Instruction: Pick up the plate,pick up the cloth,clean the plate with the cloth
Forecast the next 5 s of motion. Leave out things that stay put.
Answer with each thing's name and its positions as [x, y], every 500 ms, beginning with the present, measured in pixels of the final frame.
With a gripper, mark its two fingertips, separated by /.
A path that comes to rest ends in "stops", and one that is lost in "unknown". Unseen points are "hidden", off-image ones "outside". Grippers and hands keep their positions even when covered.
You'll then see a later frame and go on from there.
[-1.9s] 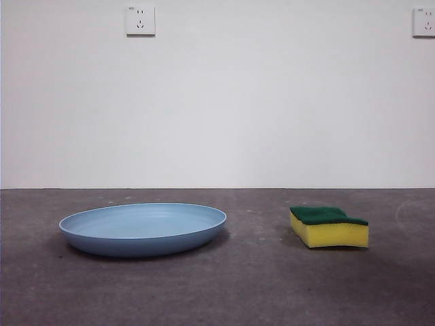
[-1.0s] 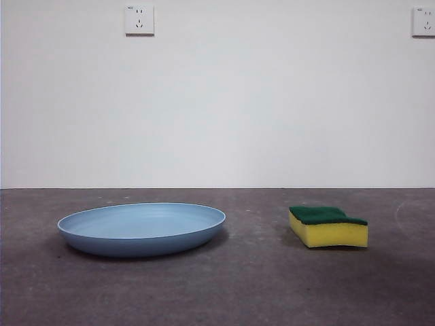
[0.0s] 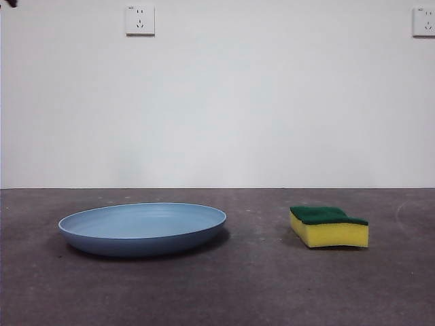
blue plate: [142, 229] [142, 229] [142, 229] [142, 229] [143, 229] [144, 222] [145, 159] [142, 103] [141, 96] [144, 99] [170, 93]
yellow and green sponge: [329, 227] [329, 227] [329, 227] [329, 227] [329, 227] [329, 227] [329, 227] [330, 228] [328, 224] [272, 104] [227, 69]
left gripper: [0, 29]/[14, 6] [11, 94]/[60, 74] [52, 186]/[97, 172] [65, 213]/[105, 209] [79, 222]/[99, 222] [87, 211]/[95, 213] [89, 136]/[95, 139] [90, 81]/[95, 83] [89, 74]/[94, 77] [92, 76]/[97, 79] [117, 75]/[122, 77]
right gripper: outside [427, 33]/[434, 68] outside [323, 0]/[377, 7] [323, 0]/[377, 7] [320, 20]/[378, 43] [303, 109]/[359, 136] [296, 202]/[346, 204] [313, 220]/[337, 216] [267, 93]/[277, 93] [221, 59]/[232, 62]

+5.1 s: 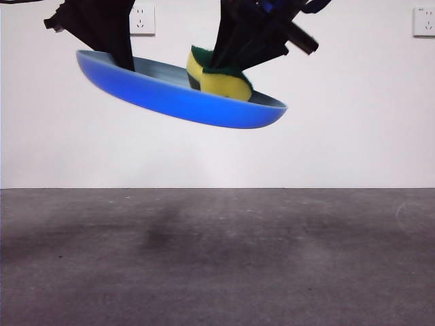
blue plate: [181, 90] [194, 96] [178, 108] [187, 86] [198, 110] [188, 103] [193, 97] [172, 166] [157, 223] stops
yellow and green sponge: [218, 77] [191, 88] [234, 116] [168, 70] [256, 126] [201, 81] [163, 76] [234, 26] [310, 17] [322, 65] [335, 188]
left gripper: [126, 73]/[132, 76] [138, 65]/[143, 67] [126, 72]/[132, 74] [134, 63]/[139, 65] [141, 68]/[147, 71] [127, 72]/[133, 75] [135, 69]/[140, 72] [123, 136]/[129, 139] [108, 201]/[124, 204] [101, 195]/[137, 198] outside
right gripper: [212, 69]/[224, 71] [188, 80]/[200, 82] [228, 111]/[240, 110] [151, 56]/[164, 60] [254, 125]/[264, 121] [197, 81]/[208, 79] [159, 68]/[171, 71] [230, 16]/[241, 15] [302, 9]/[313, 6] [316, 59]/[327, 55] [330, 186]/[341, 181]

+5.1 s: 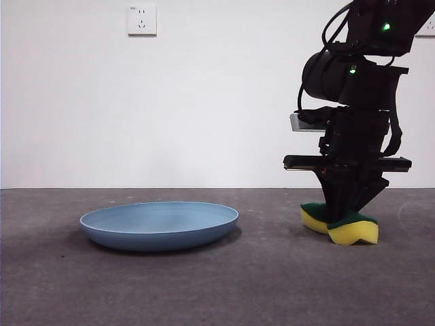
left gripper: outside outside outside outside [20, 5]/[26, 3] [0, 52]/[3, 46] outside outside outside outside outside
right gripper: [334, 222]/[345, 217] [316, 227]/[350, 217] [293, 210]/[357, 211] [307, 95]/[340, 105] [341, 4]/[346, 7] [369, 47]/[375, 54] [370, 48]/[375, 55] [370, 48]/[375, 55] [373, 48]/[379, 54] [378, 47]/[384, 54] outside

